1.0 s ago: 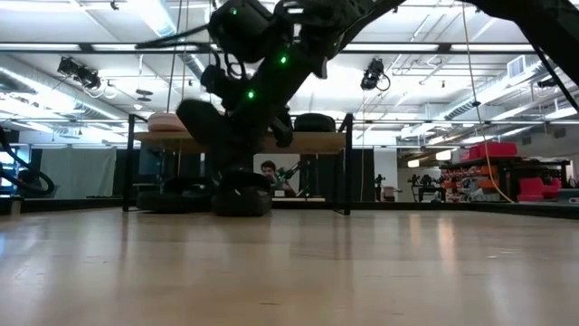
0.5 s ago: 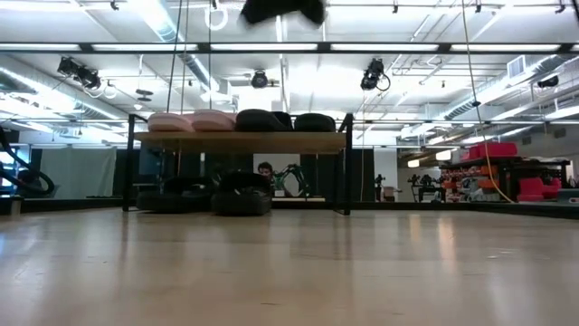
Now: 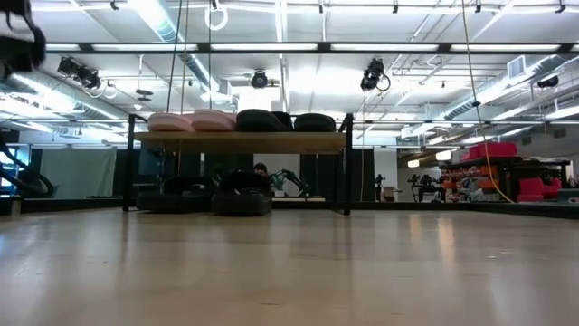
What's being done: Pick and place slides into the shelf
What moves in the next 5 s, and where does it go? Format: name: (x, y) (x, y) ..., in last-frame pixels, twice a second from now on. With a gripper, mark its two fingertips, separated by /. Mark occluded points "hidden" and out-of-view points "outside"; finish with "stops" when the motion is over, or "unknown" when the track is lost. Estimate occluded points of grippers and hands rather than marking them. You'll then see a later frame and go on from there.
robot's left gripper: outside outside outside (139, 3)/outside (148, 16)/outside (152, 25)/(139, 7) (145, 34)/(132, 15) (147, 39)/(134, 20) (148, 54)/(136, 37) (147, 72)/(136, 56) (147, 77)/(135, 60)
robot's right gripper: outside outside outside (381, 12)/(379, 18) outside/(410, 3) (408, 26)/(406, 32) (409, 28)/(407, 34) (409, 29)/(407, 34) (409, 29)/(407, 34) (409, 32)/(406, 38) (420, 34)/(418, 40)

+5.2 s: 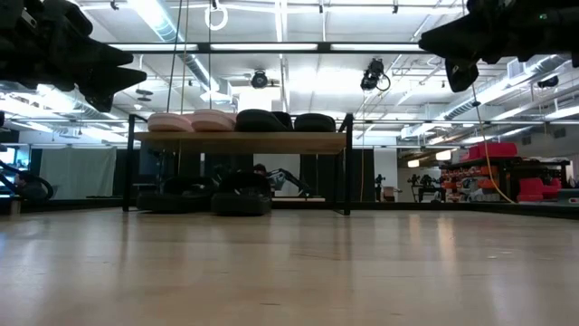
robot's right gripper: (421, 35)/(418, 41) (419, 53)/(417, 58) (436, 59)/(433, 64) (438, 68)/(435, 74) (441, 89)/(438, 94) (448, 123)/(446, 127) stops

